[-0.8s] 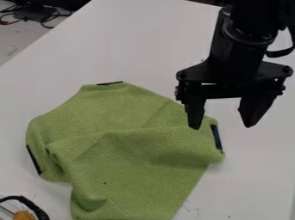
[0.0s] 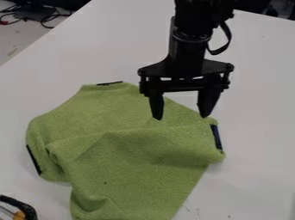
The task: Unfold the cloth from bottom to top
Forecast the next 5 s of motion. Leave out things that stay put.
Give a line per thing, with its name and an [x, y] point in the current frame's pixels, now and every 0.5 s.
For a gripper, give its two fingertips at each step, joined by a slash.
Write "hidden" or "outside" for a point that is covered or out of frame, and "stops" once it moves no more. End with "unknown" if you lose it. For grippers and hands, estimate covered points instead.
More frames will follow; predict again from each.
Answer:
green cloth: [124, 152] [124, 152] [124, 152] [126, 150] [129, 141] [131, 122] [134, 109] [136, 101] [135, 102] [133, 105] [132, 105]
black robot gripper: [158, 119]/[204, 117] [133, 118]/[171, 115] [119, 117]/[152, 114] [121, 115]/[153, 112] [126, 107]/[155, 104] [131, 88]/[158, 86] [136, 76]/[161, 73] [138, 69]/[163, 66] [135, 70]/[161, 67] [132, 73]/[157, 70] [128, 60]/[156, 58]

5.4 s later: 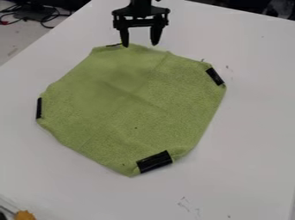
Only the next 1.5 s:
black robot gripper: [126, 47]/[154, 45] [151, 44]/[182, 42] [177, 73]/[212, 71] [204, 102]/[242, 99]

